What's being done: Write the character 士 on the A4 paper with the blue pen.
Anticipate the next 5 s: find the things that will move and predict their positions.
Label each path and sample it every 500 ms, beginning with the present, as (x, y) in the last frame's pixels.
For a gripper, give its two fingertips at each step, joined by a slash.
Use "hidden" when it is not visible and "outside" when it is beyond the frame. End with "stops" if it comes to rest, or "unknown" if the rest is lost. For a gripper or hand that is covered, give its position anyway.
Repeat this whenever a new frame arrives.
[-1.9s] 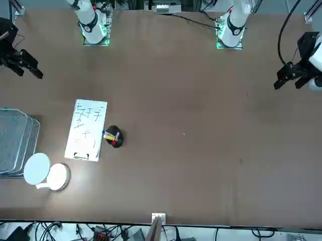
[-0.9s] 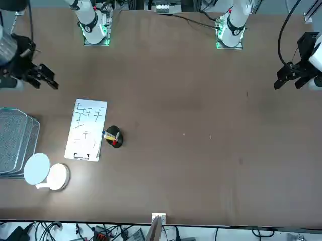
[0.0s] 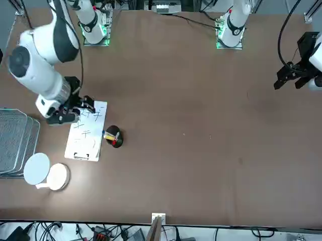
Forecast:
left gripper: (95, 112)/(80, 114) (101, 120)/(88, 123) (106, 128)/(94, 130) (108, 129)/(97, 132) (110, 130)/(100, 134) (110, 130)/(102, 134) (111, 131)/(103, 135) (110, 131)/(104, 135) stops

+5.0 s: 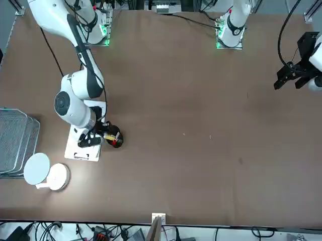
blue pen: (110, 135) (110, 135) (110, 135) (110, 135) (110, 135) (110, 135) (109, 135) (109, 135) (108, 135) (105, 134) (98, 133)
left gripper: (109, 133)/(105, 136) (108, 133)/(106, 135) (108, 133)/(106, 135) (108, 133)/(106, 135) (108, 133)/(106, 135) (108, 133)/(106, 135) (108, 133)/(106, 135) (107, 133)/(106, 135) (107, 133)/(105, 135) (104, 133)/(103, 135) (98, 131)/(97, 134)

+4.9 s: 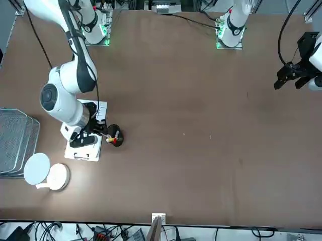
blue pen: (101, 134) (89, 131) (74, 126) (65, 121) (71, 109) (74, 100) (72, 98) (73, 99) (75, 98) stops
left gripper: (101, 132)/(100, 135) (90, 130)/(88, 132) (76, 125)/(74, 127) (67, 120)/(65, 122) (73, 108)/(70, 110) (77, 99)/(75, 101) (75, 97)/(72, 99) (76, 98)/(73, 99) (78, 97)/(75, 99) stops

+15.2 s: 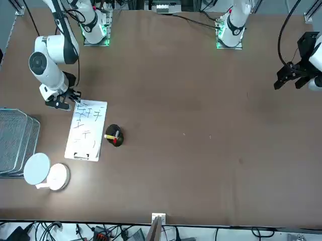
blue pen: (77, 101) (77, 102) (77, 102) (78, 102) (78, 103) (80, 104) (82, 106) (84, 106) (81, 106) (77, 104) (75, 104)
left gripper: (80, 101)/(77, 103) (80, 102)/(78, 103) (80, 102)/(78, 103) (81, 102)/(78, 104) (81, 103)/(79, 104) (83, 104)/(80, 105) (85, 106)/(82, 107) (86, 106)/(84, 107) (84, 106)/(81, 107) (79, 104)/(77, 106) (77, 104)/(75, 105)

